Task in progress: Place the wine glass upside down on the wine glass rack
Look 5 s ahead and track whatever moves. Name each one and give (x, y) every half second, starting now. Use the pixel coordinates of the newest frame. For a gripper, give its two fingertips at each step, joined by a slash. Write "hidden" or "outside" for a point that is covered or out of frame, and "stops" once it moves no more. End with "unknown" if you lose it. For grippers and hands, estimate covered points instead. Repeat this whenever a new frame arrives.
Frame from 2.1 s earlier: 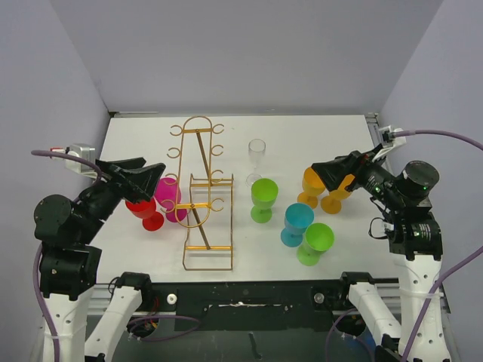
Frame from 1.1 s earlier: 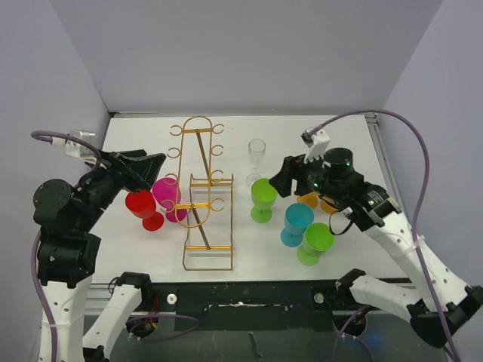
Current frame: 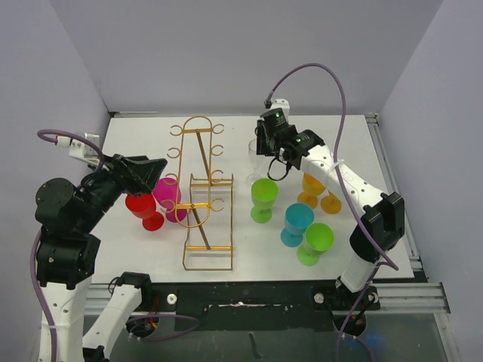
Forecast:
clear wine glass: (256, 160) (258, 162) (262, 155) (269, 134) (279, 106) (276, 96) (269, 92) (264, 98) (259, 102) (247, 105) (242, 114)
robot's left gripper: (149, 154)/(164, 157) (148, 154)/(163, 157) (148, 153)/(163, 159) (159, 140)/(171, 145) (182, 105)/(185, 106) (242, 102)/(245, 96) (237, 80)/(237, 72) (234, 75)/(234, 70) (228, 68)/(228, 68) (219, 67)/(219, 67) (218, 67)/(218, 67)
robot's right gripper: (262, 146)/(270, 146) (266, 147)/(270, 147) (269, 144)/(269, 144) (289, 124)/(290, 124) (310, 106)/(311, 106) (314, 90)/(314, 90) (307, 94)/(307, 94) (300, 100)/(300, 100) (295, 109)/(296, 109) (296, 131)/(309, 128) (288, 127)/(308, 113)

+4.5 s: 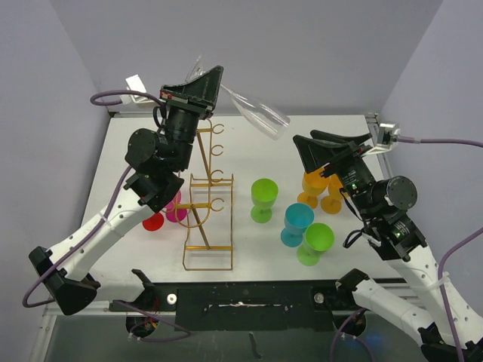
clear wine glass: (245, 105) (242, 115) (241, 123) (247, 127) (252, 132) (268, 131) (286, 130) (277, 136) (250, 143) (236, 144) (228, 147)
robot's left gripper: (217, 66)/(218, 66) (221, 68)/(221, 68) (244, 87)/(244, 87) (252, 92)/(252, 92) (257, 98)/(257, 99) (243, 95)/(254, 103) (213, 101)/(231, 105) (155, 118)/(175, 118) (157, 134)/(177, 133) (154, 139)/(174, 138) (155, 141)/(175, 140)
robot's right gripper: (296, 134)/(310, 130) (284, 124)/(304, 109) (246, 125)/(260, 109) (239, 123)/(250, 111) (238, 123)/(242, 119) (248, 115)/(252, 111) (279, 113)/(284, 111) (273, 126)/(279, 124) (240, 135)/(245, 132) (225, 137)/(229, 133) (218, 141)/(222, 137)

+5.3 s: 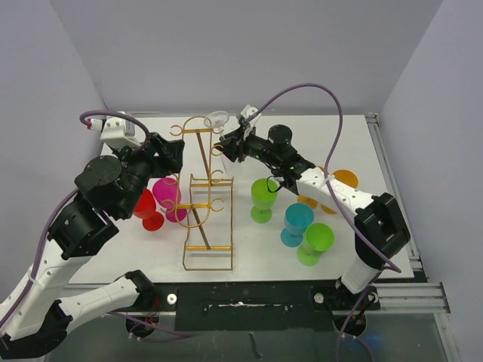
clear wine glass: (226, 148) (227, 143) (228, 138) stops
green wine glass: (263, 199) (263, 199) (263, 199) (263, 199) (263, 199) (263, 199) (263, 199) (263, 199) (264, 199) (265, 191) (272, 151)
gold wire glass rack: (203, 194) (206, 189) (208, 183) stops
robot's left gripper: (160, 141)/(181, 140) (159, 140)/(180, 139) (158, 140)/(179, 139) (157, 141)/(178, 139) (157, 141)/(177, 139) (162, 143)/(183, 143) (173, 152)/(193, 155) (177, 150)/(198, 154) (177, 148)/(197, 152) (183, 143)/(202, 149) (199, 135)/(213, 141)
robot's right gripper: (216, 143)/(219, 139) (214, 141)/(217, 137) (217, 128)/(221, 125) (216, 131)/(222, 126) (220, 135)/(231, 126) (243, 142)/(260, 132) (272, 182)/(290, 179) (274, 187)/(283, 186) (276, 188)/(277, 187) (282, 178)/(282, 178) (300, 135)/(300, 135)

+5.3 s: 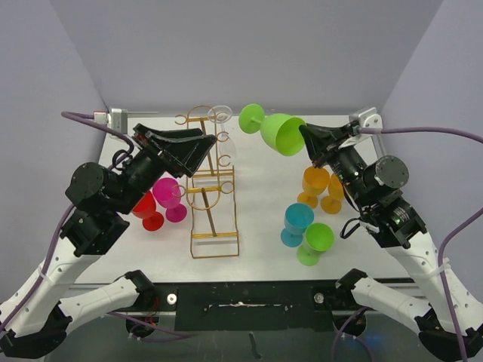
green wine glass: (275, 130) (263, 124) (258, 125) (253, 125) (250, 124) (246, 124) (242, 130) (245, 139) (248, 142) (251, 146) (251, 150)
robot's left gripper: (203, 129)/(215, 134) (229, 119)/(235, 114) (233, 109)/(233, 103) (230, 100)/(229, 97) (227, 94)/(227, 94) (224, 85)/(224, 85) (232, 95)/(232, 95) (246, 107)/(246, 107) (251, 112)/(251, 112) (253, 113)/(253, 113) (254, 117)/(254, 117)
robot's right gripper: (302, 124)/(302, 124) (297, 118)/(297, 118) (291, 123)/(291, 123) (285, 130)/(285, 130) (282, 134)/(283, 134) (281, 157)/(294, 144) (283, 149)/(300, 132) (254, 131)/(268, 117) (249, 126)/(261, 115) (245, 126)/(248, 122) (244, 130)/(245, 128)

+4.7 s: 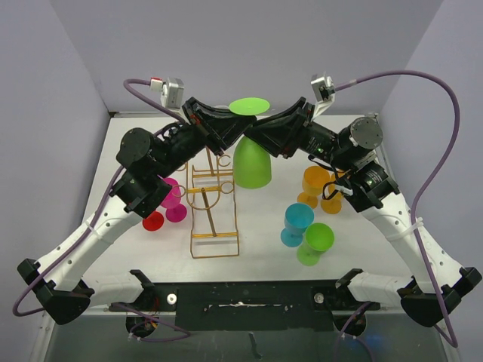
green wine glass: (251, 147) (251, 151) (247, 148) (263, 144) (268, 144) (253, 149) (244, 153) (240, 155) (237, 156) (233, 155) (230, 154)
robot's left gripper: (254, 115)/(254, 115) (254, 117)/(254, 117) (252, 119)/(255, 123) (232, 119)/(241, 125) (163, 127)/(179, 127) (145, 147)/(163, 143) (142, 149)/(161, 144) (144, 150)/(162, 145) (146, 151)/(163, 146) (148, 152)/(165, 148) (152, 153)/(170, 150)
robot's right gripper: (245, 128)/(247, 125) (244, 130)/(245, 128) (246, 128)/(247, 126) (269, 116)/(271, 114) (266, 130)/(268, 128) (246, 138)/(247, 137) (238, 141)/(239, 139) (233, 145)/(235, 143) (230, 146)/(231, 144) (226, 146)/(227, 144) (223, 145)/(225, 142)

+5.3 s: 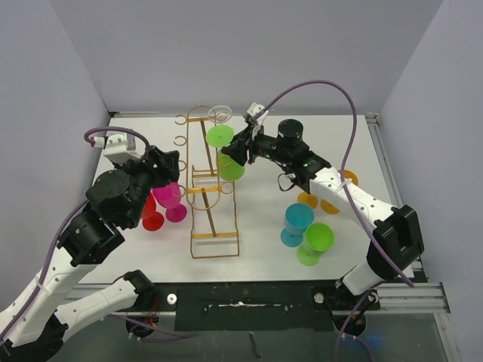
blue wine glass: (297, 224) (297, 224) (297, 224) (297, 224) (297, 224) (293, 218) (294, 190) (294, 144) (276, 103) (243, 103) (225, 109)
robot's left gripper: (158, 153)/(175, 151) (169, 153)/(187, 153) (187, 155)/(206, 162) (196, 158)/(214, 168) (196, 157)/(214, 168) (199, 157)/(217, 165) (194, 152)/(212, 156) (206, 139)/(219, 140) (221, 118)/(225, 114) (210, 102)/(209, 96) (201, 92)/(200, 91)
robot's right gripper: (223, 149)/(228, 141) (244, 154)/(258, 142) (286, 174)/(307, 170) (283, 201)/(295, 199) (284, 210)/(292, 210) (282, 210)/(283, 210) (286, 197)/(286, 197) (304, 140)/(304, 140) (291, 110)/(291, 110) (258, 123)/(258, 123) (244, 128)/(244, 128)

